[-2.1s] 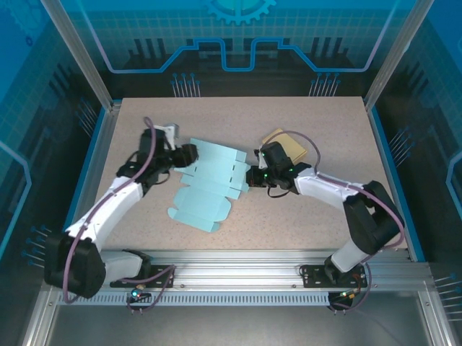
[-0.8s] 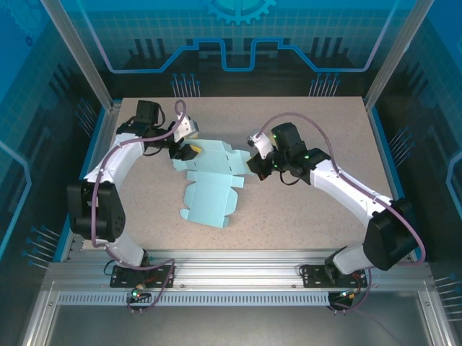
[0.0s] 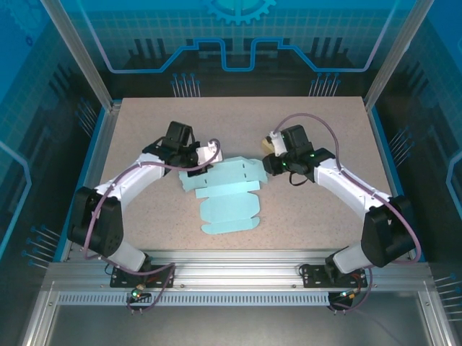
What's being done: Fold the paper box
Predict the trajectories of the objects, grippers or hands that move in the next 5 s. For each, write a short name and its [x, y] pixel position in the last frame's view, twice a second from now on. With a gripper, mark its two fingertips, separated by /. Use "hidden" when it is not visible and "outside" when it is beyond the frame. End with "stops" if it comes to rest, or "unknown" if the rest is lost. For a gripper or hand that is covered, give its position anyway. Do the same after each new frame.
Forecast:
light blue paper box: [225, 193] [228, 188] [231, 183] [233, 179] [233, 179] [235, 182] stops
robot's left gripper: [213, 162]/[213, 163] [215, 160]/[216, 160] [223, 155]/[224, 155] [224, 153]/[224, 153] [223, 154]/[223, 154] [222, 156]/[222, 156] [223, 159]/[223, 159] [223, 158]/[223, 158] stops
robot's right gripper: [265, 163]/[270, 162] [274, 165]/[283, 165] [259, 142]/[272, 145] [244, 145]/[257, 149] [239, 149]/[246, 152] [252, 156]/[264, 159] [262, 174]/[269, 175] [259, 173]/[270, 174] [260, 174]/[271, 176] [258, 171]/[264, 172] [249, 171]/[256, 172]

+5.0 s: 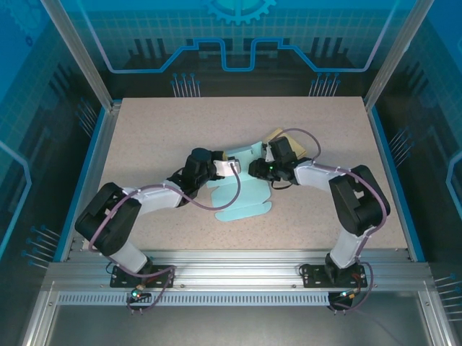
robot's left gripper: [224, 155]/[224, 155] [227, 155]/[227, 155] [231, 158]/[231, 159] [232, 160]/[232, 160] [232, 159]/[232, 160] [232, 161]/[232, 162] [232, 160]/[232, 160] [232, 160]/[232, 160] [232, 160]/[232, 160] [232, 149]/[234, 159] [182, 124]/[210, 132]
robot's right gripper: [250, 170]/[256, 172] [250, 174]/[261, 176] [287, 156]/[297, 158] [280, 152]/[285, 152] [264, 155]/[270, 155] [261, 160]/[266, 160] [260, 169]/[266, 169] [255, 173]/[263, 172] [253, 172]/[261, 170] [259, 168]/[260, 167] [260, 169]/[262, 169]

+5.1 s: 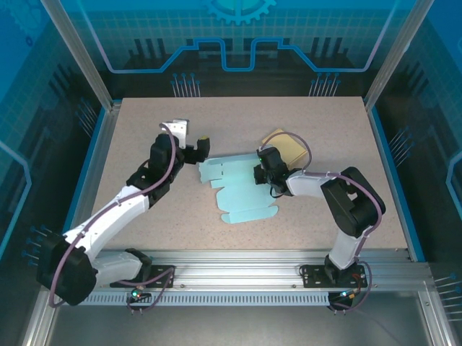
robot's left gripper: [177, 135]/[204, 138] [185, 167]/[210, 165] [190, 168]/[213, 166] [198, 166]/[221, 164] [182, 180]/[206, 173] [202, 193]/[221, 186] [216, 182]/[231, 178] [223, 177]/[237, 174] [217, 176]/[231, 174] [176, 165]/[190, 161] [173, 165]/[184, 162]

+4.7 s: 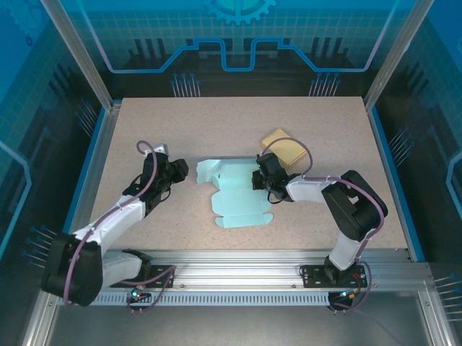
light blue paper box: [240, 191] [239, 192] [242, 195] [242, 195] [244, 194] [245, 195] [240, 195] [238, 195] [234, 190] [232, 188] [230, 188]
robot's left gripper: [172, 167]/[183, 163] [181, 164]/[194, 161] [201, 167]/[213, 167] [204, 178]/[216, 178] [208, 178]/[220, 179] [212, 176]/[223, 179] [212, 184]/[223, 189] [213, 179]/[223, 184] [212, 172]/[214, 172] [211, 171]/[212, 171] [206, 168]/[207, 168]
robot's right gripper: [257, 176]/[259, 176] [256, 176]/[257, 176] [256, 177]/[257, 177] [255, 177]/[257, 177] [256, 177]/[257, 177] [258, 176]/[260, 176] [256, 176]/[257, 176] [254, 177]/[255, 177] [251, 174]/[253, 174] [251, 168]/[253, 167] [248, 170]/[250, 169]

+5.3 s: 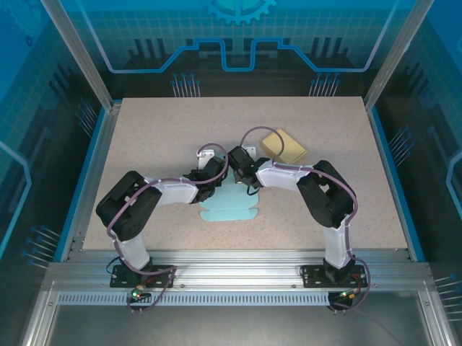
light blue paper box: [229, 188] [233, 194] [238, 198] [241, 195] [237, 191] [233, 187] [230, 184] [230, 182] [230, 181] [232, 181] [240, 185]
robot's left gripper: [204, 170]/[208, 170] [198, 165]/[213, 163] [179, 160]/[199, 156] [178, 163]/[197, 158] [176, 163]/[195, 158] [175, 167]/[193, 162] [177, 175]/[193, 170] [183, 167]/[199, 166] [193, 153]/[209, 159] [194, 156]/[210, 162] [192, 157]/[208, 162]
robot's right gripper: [247, 171]/[249, 171] [250, 172]/[251, 172] [252, 188]/[253, 187] [256, 190]/[258, 189] [256, 187]/[260, 182] [240, 177]/[249, 163] [222, 155]/[235, 139] [225, 167]/[237, 155] [236, 167]/[250, 160] [230, 161]/[240, 156] [232, 157]/[233, 157]

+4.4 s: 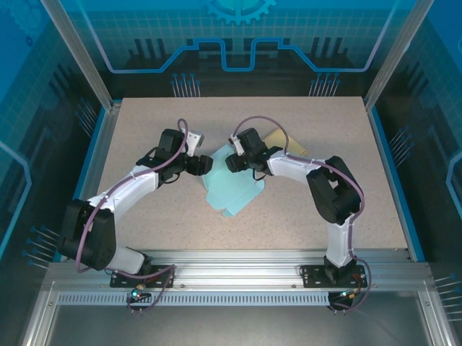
light blue paper box: [230, 180] [239, 185] [247, 189] [256, 193] [248, 190] [243, 189] [243, 189] [243, 189] [243, 189] [239, 177] [235, 168]
robot's left gripper: [194, 156]/[210, 162] [193, 157]/[209, 162] [186, 154]/[203, 158] [174, 150]/[192, 149] [173, 150]/[192, 149] [172, 149]/[191, 147] [163, 134]/[182, 131] [178, 151]/[196, 149] [183, 150]/[201, 149] [187, 144]/[205, 148] [204, 140]/[213, 154]
robot's right gripper: [230, 162]/[242, 156] [231, 159]/[234, 158] [239, 153]/[240, 152] [259, 178]/[259, 177] [250, 177]/[250, 170] [237, 178]/[238, 162] [235, 165]/[240, 149] [262, 172]/[288, 164] [255, 191]/[272, 190] [258, 174]/[259, 174] [243, 158]/[244, 157]

